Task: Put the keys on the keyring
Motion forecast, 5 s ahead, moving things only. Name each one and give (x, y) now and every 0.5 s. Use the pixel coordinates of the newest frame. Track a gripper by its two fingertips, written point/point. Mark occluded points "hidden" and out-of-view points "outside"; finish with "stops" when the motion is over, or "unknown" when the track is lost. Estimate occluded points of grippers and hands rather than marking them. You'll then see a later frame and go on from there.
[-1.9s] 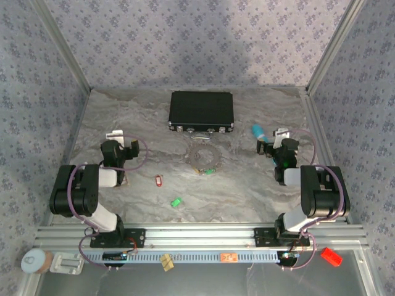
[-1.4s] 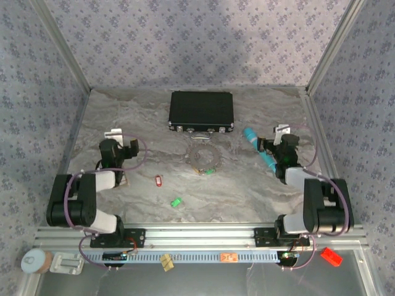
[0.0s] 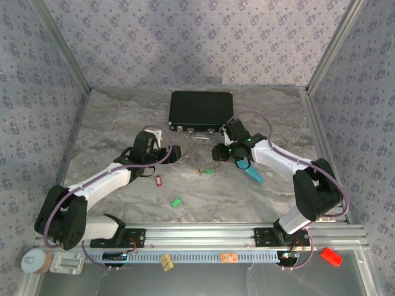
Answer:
metal keyring disc: (204, 157) (204, 157) (204, 157) (206, 159) (208, 161) (209, 163) stops
robot's left gripper: (164, 152)/(179, 150) (173, 158)/(185, 155) (181, 153)/(189, 150) (184, 156)/(190, 154) (189, 154)/(189, 154) (193, 164)/(193, 164) (182, 161)/(193, 153) (176, 160)/(186, 156) (179, 172)/(183, 167) (189, 173)/(190, 169) (193, 171)/(194, 168)

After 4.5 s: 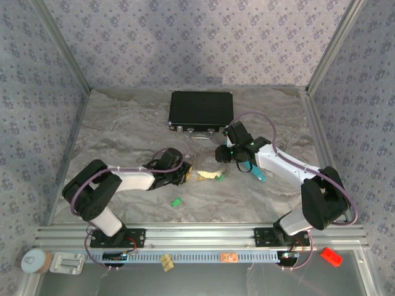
metal keyring disc: (210, 163) (211, 163) (212, 163) (206, 158) (206, 151) (206, 156) (206, 164) (207, 167) (210, 172) (207, 173) (205, 174)
robot's left gripper: (189, 173)/(190, 169) (193, 171)/(194, 168) (195, 168)/(195, 168) (190, 156)/(190, 156) (190, 136)/(190, 136) (202, 145)/(202, 145) (206, 150)/(206, 150) (206, 155)/(206, 155) (207, 158)/(207, 158) stops
robot's right gripper: (219, 156)/(227, 156) (220, 156)/(229, 156) (221, 155)/(230, 155) (225, 153)/(233, 153) (232, 146)/(239, 147) (238, 142)/(250, 142) (223, 148)/(239, 137) (217, 158)/(221, 151) (212, 162)/(214, 155) (209, 164)/(211, 158) (208, 161)/(209, 158)

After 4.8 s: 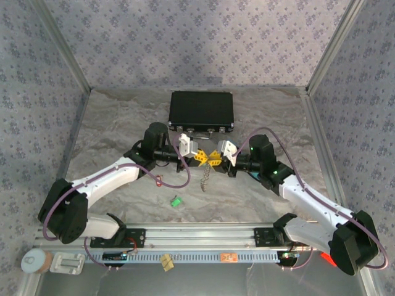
robot's left gripper: (207, 159)/(207, 159) (207, 156)/(207, 160) (203, 153)/(203, 161) (202, 158)/(202, 161) (202, 160)/(202, 164) (201, 160)/(201, 164) (201, 158)/(202, 164) (202, 161)/(202, 161) (201, 164)/(201, 164) (203, 160)/(203, 160) (204, 161)/(204, 161)

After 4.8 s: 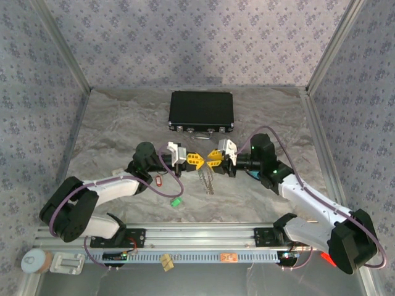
robot's left gripper: (204, 161)/(204, 161) (204, 160)/(204, 161) (202, 160)/(202, 167) (202, 164)/(203, 166) (203, 163)/(203, 163) (204, 160)/(204, 160) (203, 159)/(203, 159) (203, 162)/(204, 168) (203, 166)/(203, 170) (204, 167)/(204, 167) (205, 164)/(205, 164)
robot's right gripper: (207, 163)/(208, 158) (205, 161)/(205, 161) (206, 161)/(206, 161) (204, 165)/(204, 165) (208, 163)/(209, 156) (207, 163)/(207, 158) (206, 160)/(206, 160) (205, 164)/(205, 164) (206, 169)/(206, 169) (208, 169)/(209, 161) (208, 167)/(209, 162)

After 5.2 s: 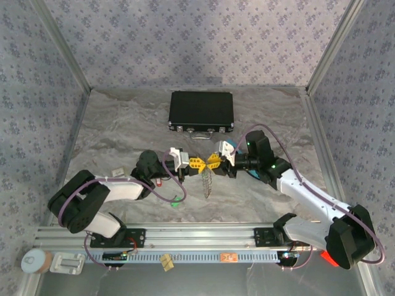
robot's left gripper: (205, 164)/(205, 164) (205, 164)/(205, 164) (196, 153)/(200, 165) (166, 155)/(180, 159) (154, 171)/(167, 172) (160, 166)/(167, 173) (160, 174)/(165, 181) (159, 175)/(163, 181) (160, 174)/(162, 178) stops

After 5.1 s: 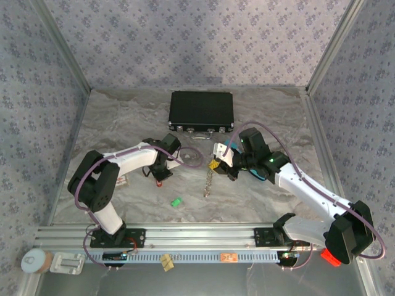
metal keyring disc: (209, 179) (205, 181) (202, 184) (199, 186) (197, 185) (195, 184) (192, 182) (194, 180) (194, 177) (188, 176) (189, 176)
key with red tag: (159, 180) (167, 175) (175, 170) (183, 165) (185, 169) (186, 172) (186, 174) (187, 173) (187, 172) hidden hidden
robot's left gripper: (160, 175)/(161, 176) (165, 159)/(165, 159) (174, 154)/(174, 154) (183, 162)/(183, 162) (187, 167)/(187, 167) (187, 170)/(187, 170) (187, 170)/(187, 170) (188, 170)/(188, 170) (187, 166)/(187, 172) (182, 163)/(184, 173) (184, 163)/(185, 170)
robot's right gripper: (211, 167)/(211, 167) (210, 167)/(211, 167) (205, 171)/(205, 170) (198, 175)/(198, 175) (193, 173)/(193, 173) (192, 170)/(192, 170) (192, 168)/(192, 168) (192, 167)/(192, 166) (192, 164)/(192, 163) stops

